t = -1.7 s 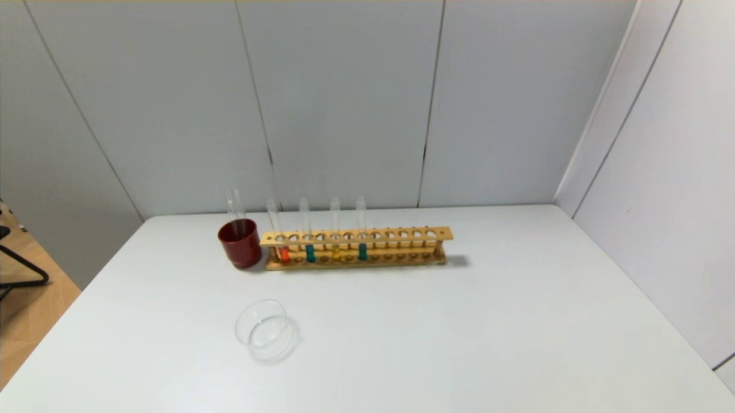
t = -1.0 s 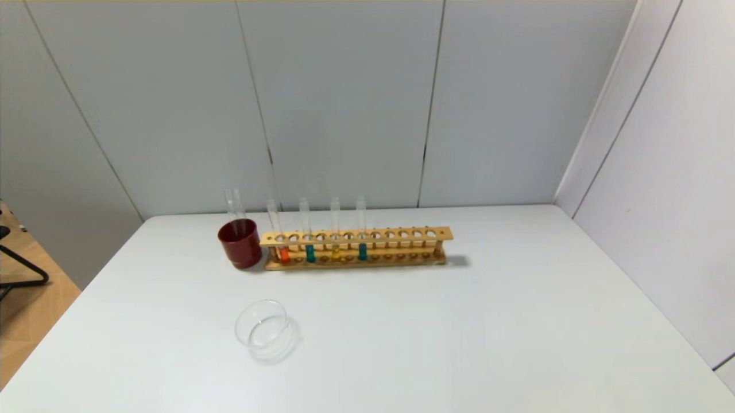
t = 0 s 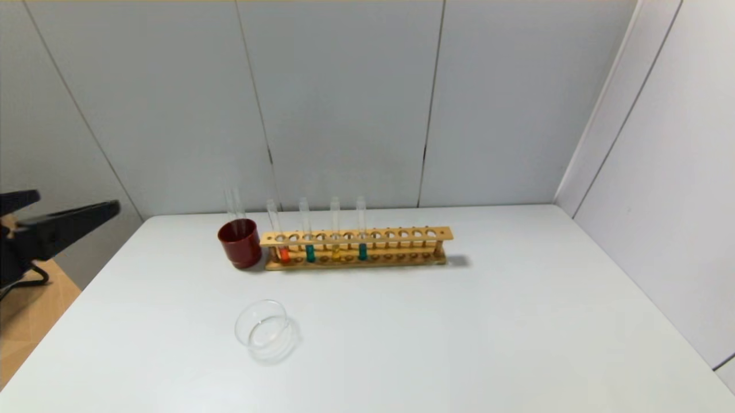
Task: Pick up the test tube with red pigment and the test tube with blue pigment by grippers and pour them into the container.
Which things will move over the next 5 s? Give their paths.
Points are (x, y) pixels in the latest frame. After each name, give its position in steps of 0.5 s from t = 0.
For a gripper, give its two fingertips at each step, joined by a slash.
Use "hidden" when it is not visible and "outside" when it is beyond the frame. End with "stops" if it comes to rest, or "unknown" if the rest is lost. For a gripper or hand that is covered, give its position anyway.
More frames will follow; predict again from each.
test tube with red pigment: (278, 231) (278, 231) (278, 231) (278, 231) (278, 231) (278, 231) (277, 228) (267, 212) (248, 179) (223, 161) (196, 153)
robot's left gripper: (57, 199)/(127, 205) (171, 209)/(223, 209) (228, 220)/(272, 222) (249, 225)/(290, 228) (256, 227)/(296, 229) (265, 227)/(292, 229) (277, 226)/(283, 226) (270, 206)/(276, 206) (251, 170)/(258, 172) (221, 142)/(230, 144) (196, 154)/(204, 159)

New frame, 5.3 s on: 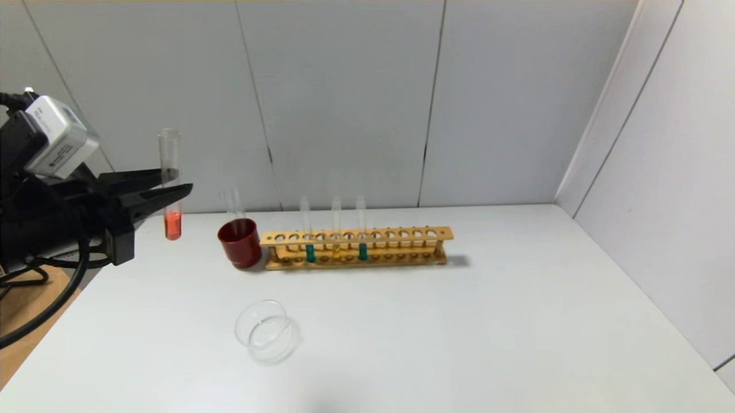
test tube with red pigment: (171, 185) (178, 197) (183, 212) (187, 229) (193, 240) (200, 250) (206, 259) (210, 262) (215, 265) (219, 260) (224, 256)
robot's left gripper: (179, 181)/(186, 189) (186, 190)/(191, 200) (191, 214)/(195, 225) (195, 228)/(198, 238) (204, 227)/(208, 235) (213, 254)/(215, 263) (214, 255)/(216, 263) (219, 259)/(220, 268) (223, 264)/(223, 271) (225, 258)/(225, 265) (236, 257)/(235, 264)

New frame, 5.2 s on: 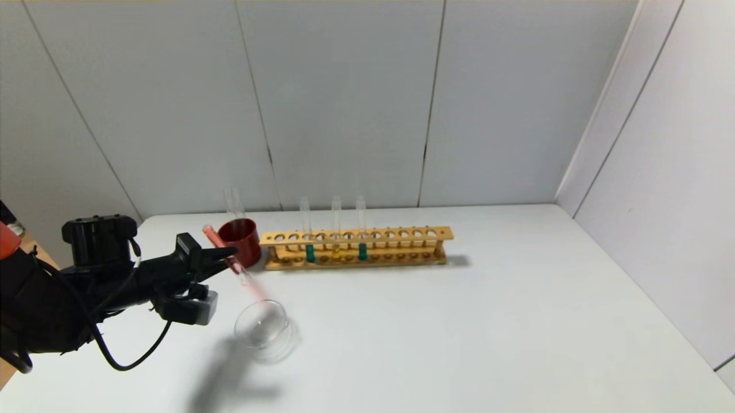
test tube with red pigment: (226, 255) (225, 255) (223, 258) (218, 247) (217, 237) (215, 231) (210, 229) (200, 204) (184, 164) (186, 158) (206, 173)
robot's left gripper: (236, 256)/(235, 262) (233, 256)/(232, 263) (231, 260)/(230, 266) (227, 250)/(225, 255) (225, 241)/(223, 247) (226, 232)/(224, 237) (223, 231)/(220, 235) (203, 209)/(203, 217) (181, 158)/(188, 165) (183, 142)/(192, 142) (208, 170)/(215, 170)

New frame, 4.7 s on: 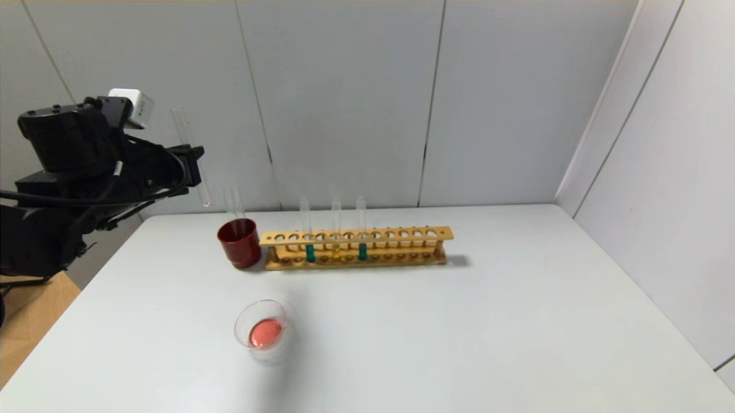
test tube with red pigment: (192, 158) (216, 184) (227, 203) (231, 223) (232, 225) (232, 225) hidden hidden hidden (232, 225) (232, 225)
robot's left gripper: (194, 153)/(202, 153) (217, 176)/(223, 177) (225, 191)/(232, 191) (219, 193)/(245, 194) (210, 183)/(252, 187) (209, 206)/(259, 213) (224, 240)/(275, 247) (255, 226)/(301, 232) (275, 222)/(317, 226) (280, 221)/(320, 225) (289, 224)/(318, 227)

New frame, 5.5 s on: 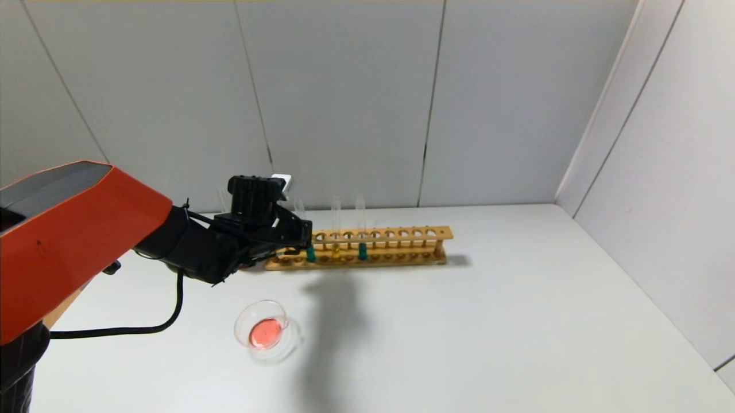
test tube with blue pigment: (304, 229) (304, 221) (293, 179) (259, 155) (226, 181) (190, 232) (181, 254) (186, 256) (189, 267) (195, 280) (205, 276)
robot's left gripper: (304, 227)/(310, 227) (305, 217)/(310, 218) (293, 176)/(300, 177) (258, 154)/(266, 156) (227, 182)/(235, 187) (192, 231)/(199, 238) (185, 254)/(189, 262) (190, 259)/(192, 267) (193, 262)/(194, 271) (191, 288)/(191, 298) (201, 281)/(200, 289)

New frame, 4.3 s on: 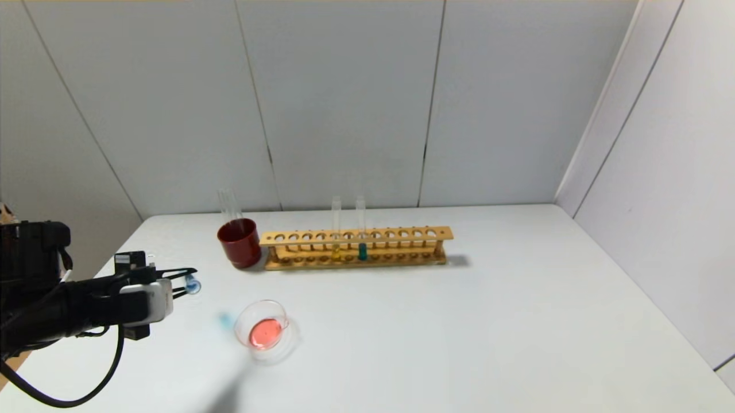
test tube with blue pigment: (191, 282) (201, 278) (210, 274) (220, 272) (229, 277) (232, 275) (233, 272) (232, 271) (234, 269) (235, 267) (240, 264)
robot's left gripper: (194, 277)/(194, 286) (192, 290)/(192, 299) (213, 278)/(212, 286) (224, 271)/(222, 278) (232, 278)/(229, 286) (238, 268)/(235, 275) (238, 271)/(235, 278) (238, 271)/(234, 278) (238, 270)/(235, 276) (241, 268)/(237, 274) (246, 267)/(242, 272)

